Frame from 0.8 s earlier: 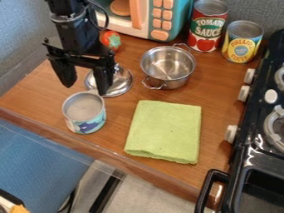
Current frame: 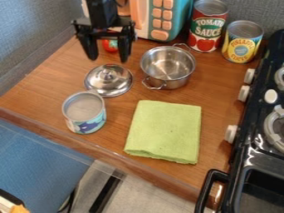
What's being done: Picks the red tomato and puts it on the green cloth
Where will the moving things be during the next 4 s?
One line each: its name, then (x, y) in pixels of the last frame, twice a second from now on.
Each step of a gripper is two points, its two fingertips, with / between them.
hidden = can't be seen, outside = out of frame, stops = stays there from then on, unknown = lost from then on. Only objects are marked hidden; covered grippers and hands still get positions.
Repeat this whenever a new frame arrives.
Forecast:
red tomato: (111, 41) (111, 41) (114, 41) (124, 43) (133, 44) (142, 50) (149, 76) (155, 102) (159, 117)
black robot gripper: (93, 60)/(124, 62) (95, 37)/(123, 39) (101, 41)/(128, 42) (110, 44)/(138, 45) (119, 47)/(147, 48) (127, 54)/(156, 56) (130, 75)/(161, 82) (134, 97)/(167, 108) (136, 110)/(170, 124)

